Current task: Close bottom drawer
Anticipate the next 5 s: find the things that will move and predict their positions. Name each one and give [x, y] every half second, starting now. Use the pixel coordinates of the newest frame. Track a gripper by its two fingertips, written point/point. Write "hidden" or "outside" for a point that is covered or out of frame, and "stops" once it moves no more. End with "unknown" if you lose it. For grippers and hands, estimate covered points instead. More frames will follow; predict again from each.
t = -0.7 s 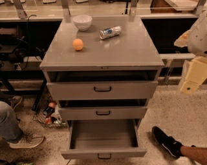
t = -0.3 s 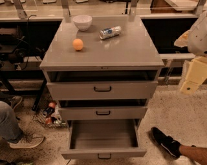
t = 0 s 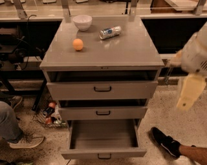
robot gripper with yellow fingers: [180, 112]/[175, 108] [166, 147]/[162, 142] [162, 162]/[158, 160] [158, 164]/[154, 164] [145, 164]/[142, 164] [133, 164]/[130, 164] [129, 164]/[126, 164] [128, 164]/[125, 164] [126, 164]/[124, 162] [125, 163]/[123, 160] [125, 163]/[123, 160]

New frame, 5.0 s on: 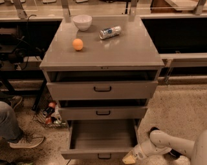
grey drawer with black handle: [103, 139] [103, 139] [103, 139] [103, 136] [103, 134] [103, 134] [103, 132] [103, 132] [103, 130] [103, 127] [103, 123]
robot gripper with yellow fingers: [125, 163]/[123, 160] [127, 164]/[125, 162] [130, 164]/[127, 162] [129, 163]/[127, 159] [127, 161]/[125, 157] [126, 159]/[124, 155] [118, 150]/[117, 148] [118, 151]/[117, 148] [116, 149]/[115, 146] [114, 146]/[113, 143] [112, 141]/[111, 138]

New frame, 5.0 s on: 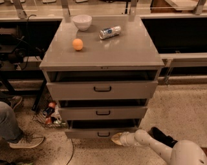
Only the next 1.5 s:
robot gripper with yellow fingers: [112, 141]/[111, 138] [114, 137]/[114, 135] [117, 134]/[116, 131] [118, 132]/[118, 129]

